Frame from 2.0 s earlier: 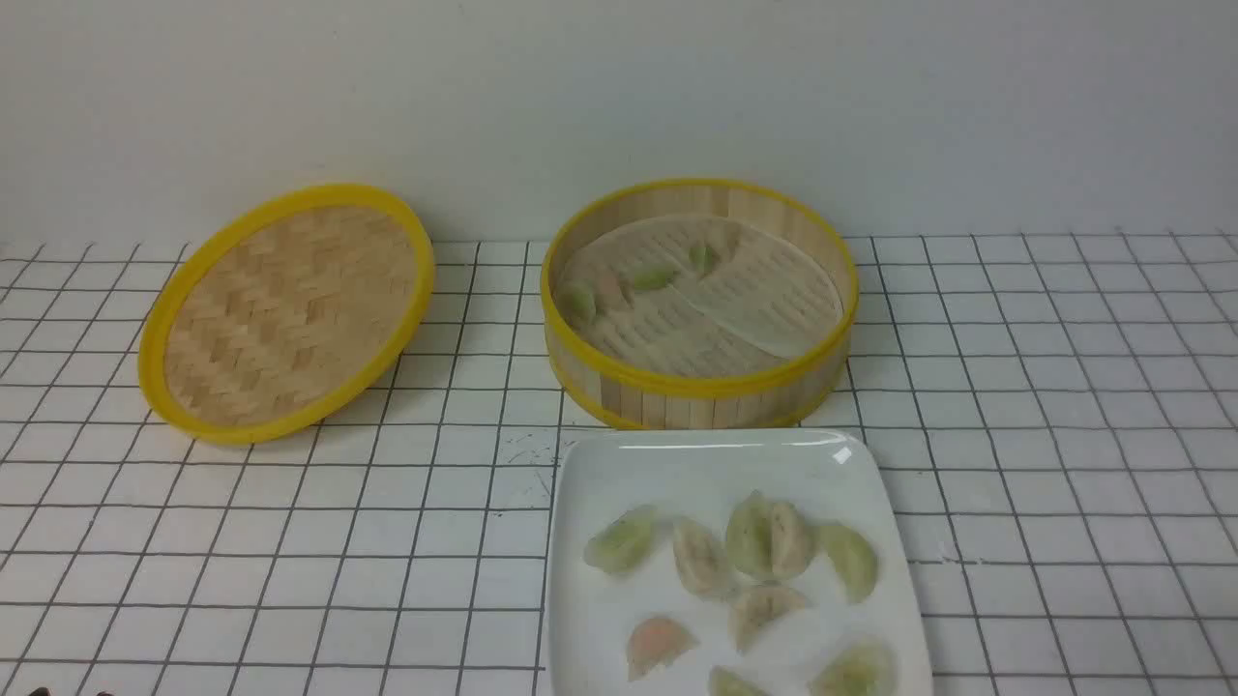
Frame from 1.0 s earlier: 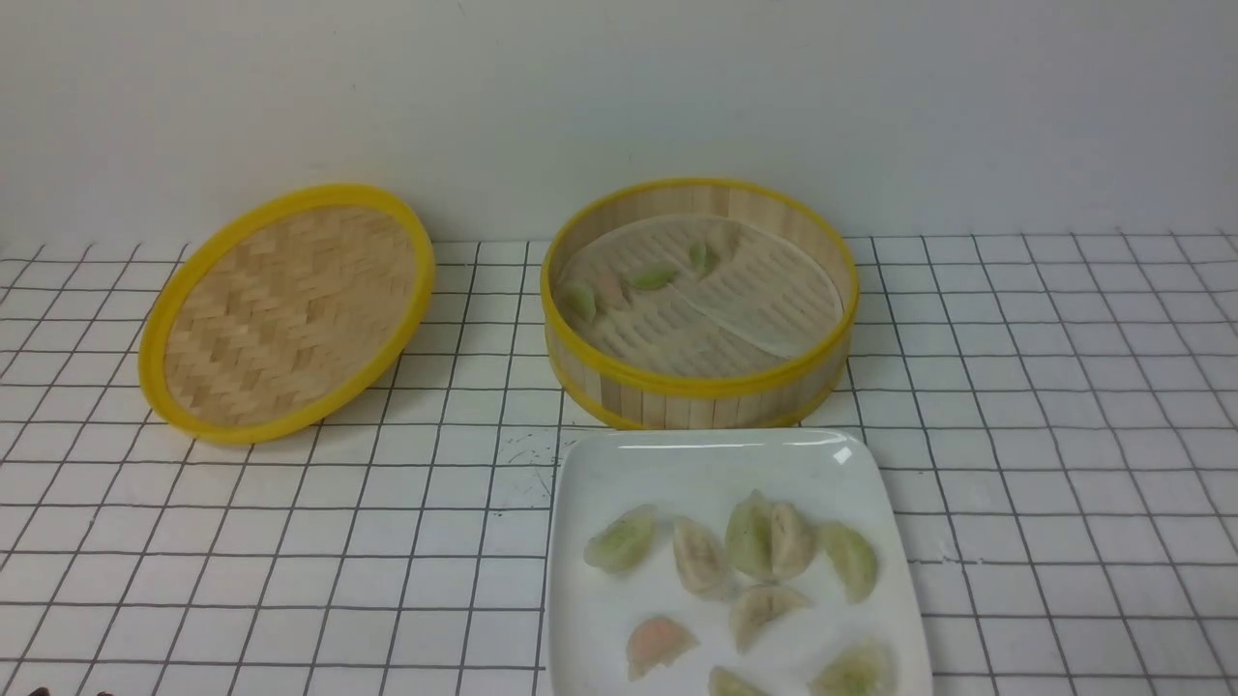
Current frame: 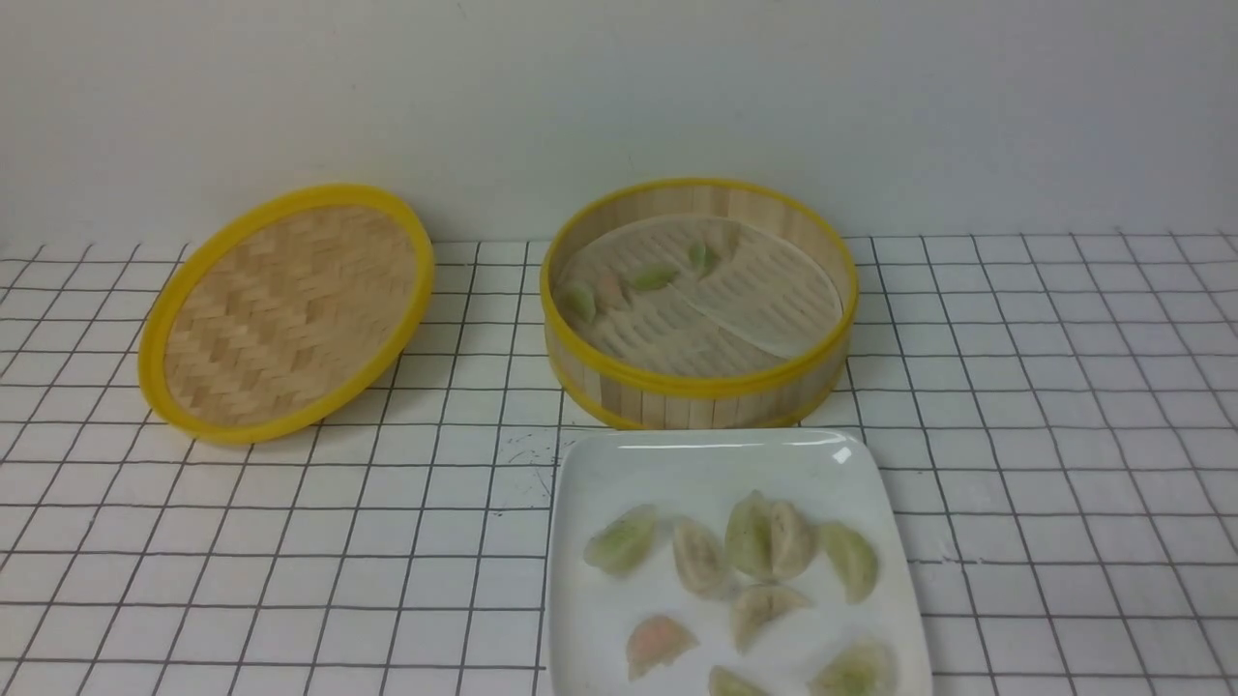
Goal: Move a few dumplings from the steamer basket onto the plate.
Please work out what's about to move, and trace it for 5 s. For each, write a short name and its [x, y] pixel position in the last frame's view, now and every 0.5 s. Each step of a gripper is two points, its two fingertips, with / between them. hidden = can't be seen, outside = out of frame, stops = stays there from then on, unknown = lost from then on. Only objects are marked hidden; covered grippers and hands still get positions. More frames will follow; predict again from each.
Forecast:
pink dumpling: [611, 290] [611, 290] [611, 290] [611, 290] [611, 290] [611, 290] hidden hidden hidden [652, 576] [611, 590]
robot's left gripper: outside outside outside [332, 326]/[332, 326] [596, 227]/[596, 227] [607, 264]/[632, 281] [602, 277]/[638, 304] [600, 232]/[629, 250] [631, 165]/[672, 175] [655, 557]/[687, 590] [658, 441]/[695, 472]
robot's right gripper: outside outside outside outside outside outside outside outside outside outside [1220, 383]/[1221, 383]

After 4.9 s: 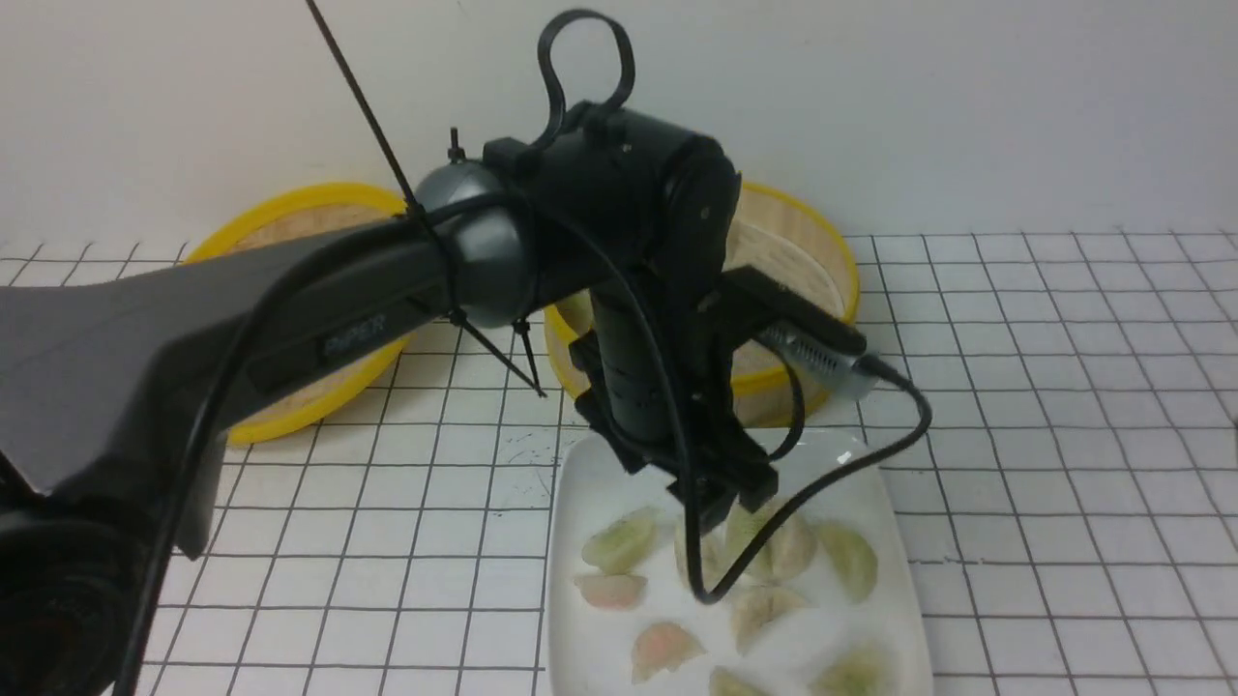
pale pinkish dumpling: [723, 242] [723, 242] [723, 242] [723, 242] [723, 242] hidden hidden hidden [722, 621] stops
robot's left gripper: [646, 470]/[702, 521] [542, 326]/[542, 326] [374, 297]/[374, 297] [256, 257]/[256, 257] [242, 249]/[242, 249] [243, 250]/[243, 250] [224, 242]/[224, 242] [208, 248]/[208, 248] [243, 264]/[243, 264] [234, 259]/[234, 259] [273, 275]/[273, 275]
robot's right gripper: outside [992, 205]/[996, 204] [727, 208]/[764, 199] [711, 227]/[749, 223] [705, 236]/[743, 231] [727, 249]/[750, 244] [726, 100]/[752, 98] [790, 473]/[822, 460] [706, 547]/[773, 525] [993, 255]/[995, 254] outside

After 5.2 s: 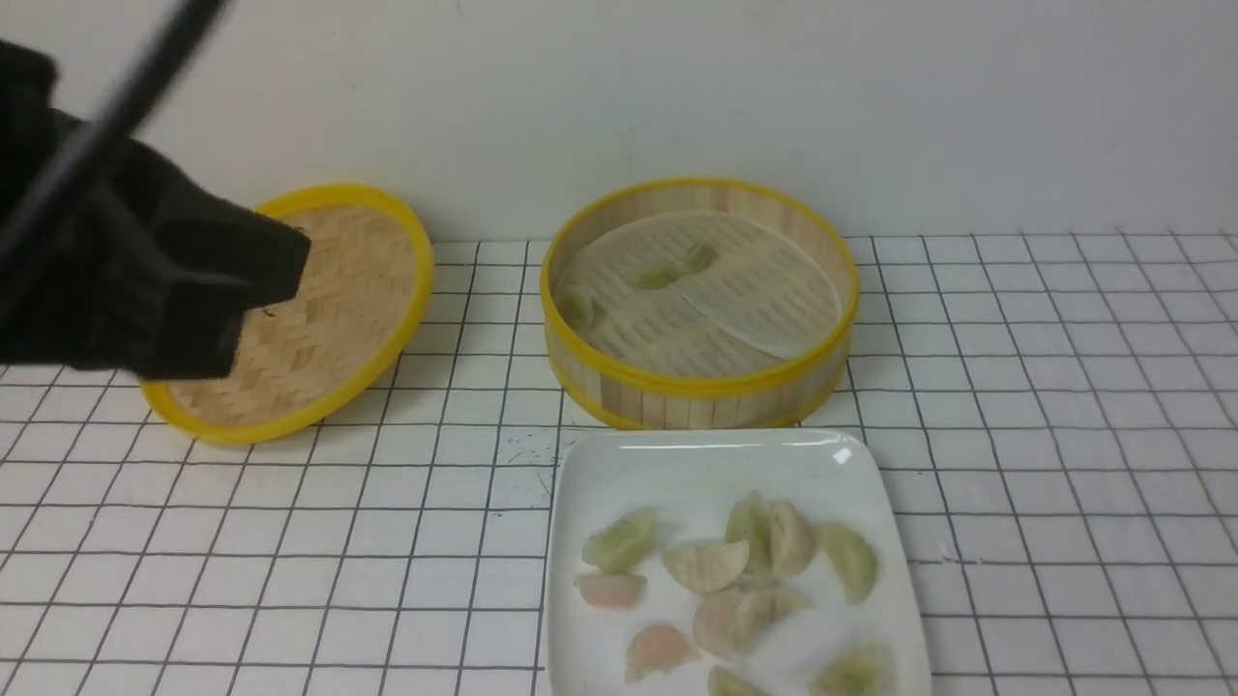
robot's left gripper: [276, 257]/[276, 257] outside [40, 573]/[40, 573] [104, 678]/[104, 678] outside stops

